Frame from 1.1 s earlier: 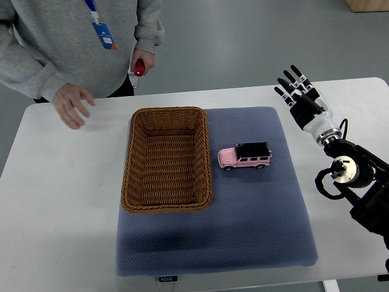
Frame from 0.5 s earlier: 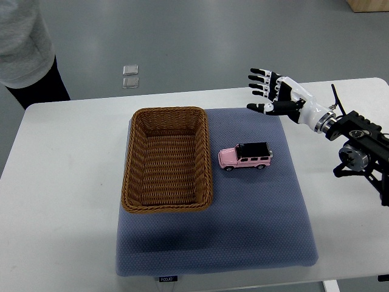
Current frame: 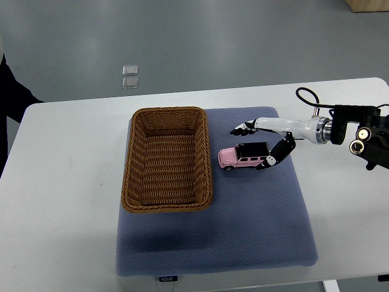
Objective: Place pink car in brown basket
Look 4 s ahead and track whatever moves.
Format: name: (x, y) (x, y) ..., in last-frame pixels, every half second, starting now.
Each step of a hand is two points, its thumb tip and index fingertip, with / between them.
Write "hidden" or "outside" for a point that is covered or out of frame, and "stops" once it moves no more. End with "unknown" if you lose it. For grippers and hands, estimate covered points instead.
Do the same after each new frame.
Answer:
pink toy car: (245, 156) (245, 156) (245, 156) (252, 139) (248, 127) (199, 135) (169, 144) (168, 154) (167, 163)
black and white robot hand: (257, 168)/(231, 133) (255, 170)/(232, 136) (252, 176)/(229, 144) (259, 154)/(239, 128) (255, 138)/(237, 116) (206, 145)/(188, 121) (182, 138)/(167, 112) (196, 111)/(191, 80) (210, 83)/(215, 48)

